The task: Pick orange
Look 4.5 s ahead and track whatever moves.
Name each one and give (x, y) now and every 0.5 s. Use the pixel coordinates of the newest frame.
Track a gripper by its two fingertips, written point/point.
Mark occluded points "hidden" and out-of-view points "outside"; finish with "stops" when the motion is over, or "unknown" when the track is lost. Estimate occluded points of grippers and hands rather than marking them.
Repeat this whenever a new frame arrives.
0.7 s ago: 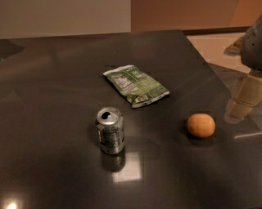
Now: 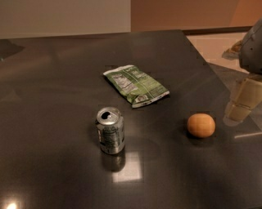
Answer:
orange: (201, 125) (201, 125) (201, 125) (201, 125) (201, 125) (200, 125) (200, 125) (202, 108) (204, 91) (205, 80)
robot gripper: (229, 123)/(223, 56) (228, 136)/(220, 71) (223, 145)/(213, 84) (213, 150)/(203, 91) (207, 147)/(199, 98) (202, 142)/(196, 105) (197, 137)/(194, 112) (200, 121)/(195, 95) (203, 105)/(196, 79) (205, 94)/(196, 68)

